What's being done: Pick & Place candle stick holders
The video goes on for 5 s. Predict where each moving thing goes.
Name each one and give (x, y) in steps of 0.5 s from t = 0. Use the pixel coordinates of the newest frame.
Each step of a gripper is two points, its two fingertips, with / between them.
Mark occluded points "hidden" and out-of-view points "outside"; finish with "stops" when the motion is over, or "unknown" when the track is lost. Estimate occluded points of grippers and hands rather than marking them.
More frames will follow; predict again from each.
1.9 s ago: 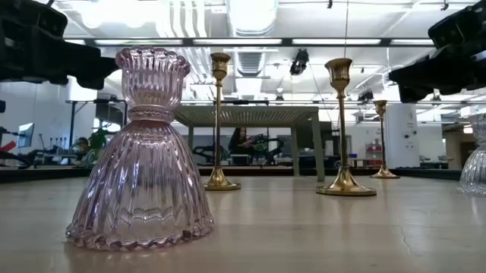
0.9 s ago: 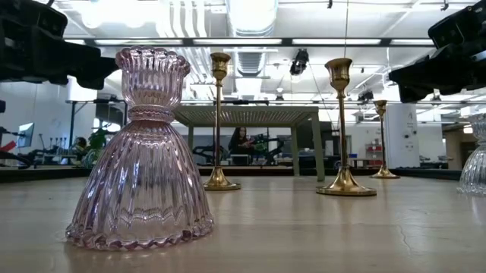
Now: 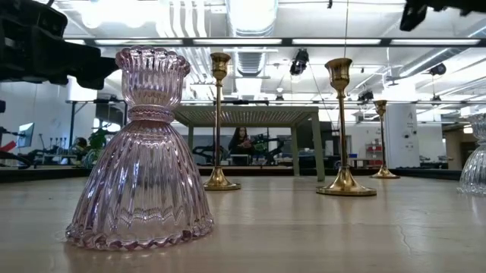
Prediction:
brass candlestick holder: (343, 127) (343, 127) (343, 127) (343, 127) (343, 127) (343, 127) (343, 127) (343, 127) (343, 127) (343, 126) (335, 87)
robot's right gripper: outside (341, 17)/(341, 17) (383, 74)/(384, 74) (370, 74)/(370, 74) (364, 91)/(364, 91) (383, 89)/(383, 89) (372, 121)/(371, 122) (359, 121)/(353, 128) (338, 112)/(335, 118) (334, 114)/(334, 114) (327, 82)/(327, 83)

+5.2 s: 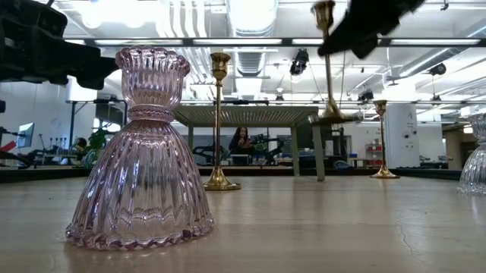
brass candlestick holder: (330, 63) (301, 39) (270, 39) (259, 65) (252, 81) (249, 90) (254, 90) (256, 90) stops
robot's right gripper: (321, 52)/(321, 52) (295, 31)/(295, 32) (266, 33)/(266, 33) (255, 61)/(255, 61) (249, 77)/(249, 77) (245, 88)/(245, 89) (250, 89)/(250, 89) (252, 89)/(252, 89) (254, 89)/(255, 89) (254, 89)/(255, 89) (253, 89)/(257, 92)

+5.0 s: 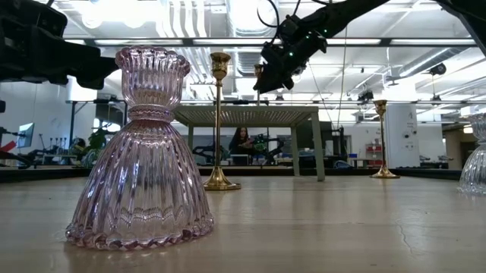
robot's right gripper: (253, 89)/(257, 92) (276, 79)/(280, 85) (327, 46)/(328, 53) (357, 30)/(355, 37) (414, 65)/(414, 65) (432, 76)/(432, 76) outside outside outside outside (484, 162)/outside

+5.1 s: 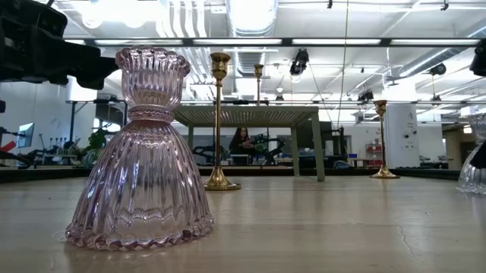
clear glass candle holder: (480, 154) (466, 154) (454, 131) (429, 91) (367, 53) (331, 63) (312, 77) (292, 91) (284, 98) stops
robot's right gripper: (476, 164)/(484, 163) (450, 153)/(457, 154) (447, 136)/(452, 138) (413, 86)/(417, 90) (359, 45)/(362, 51) (318, 52)/(321, 57) (285, 74)/(287, 77) (278, 96)/(280, 98) (278, 101)/(280, 103) (277, 102)/(280, 104) (274, 98)/(280, 102)

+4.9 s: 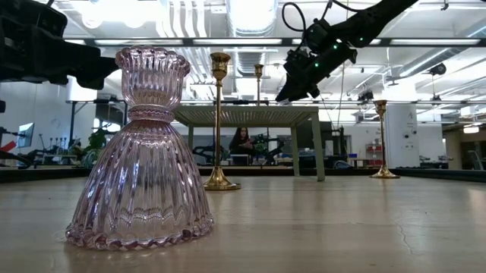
robot's left gripper: (116, 49)/(94, 36) (116, 49)/(93, 36) (116, 49)/(94, 36) (116, 49)/(93, 36) (116, 49)/(93, 36) (116, 49)/(94, 36) (116, 49)/(93, 36) (116, 49)/(93, 36) (116, 49)/(93, 36) (116, 48)/(94, 35) (119, 45)/(101, 27)
robot's right gripper: (276, 100)/(280, 103) (274, 94)/(282, 99) (288, 84)/(295, 90) (314, 44)/(319, 52) (348, 29)/(352, 39) (369, 43)/(370, 56) (384, 2)/(369, 28) (354, 23)/(339, 45) (355, 71)/(351, 75) (350, 95)/(350, 95) (360, 125)/(360, 125)

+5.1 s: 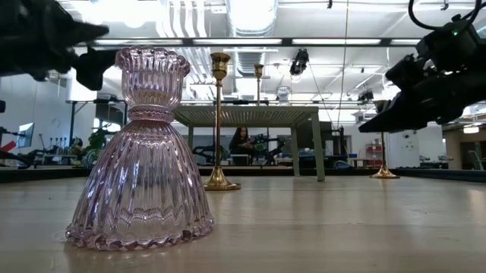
robot's left gripper: (121, 38)/(105, 14) (118, 8)/outside (97, 12)/outside (41, 55)/(40, 30) outside outside (130, 24)/(131, 10) (181, 51)/(181, 38) (212, 67)/(214, 59) (230, 72)/(232, 64) (238, 51)/(238, 51)

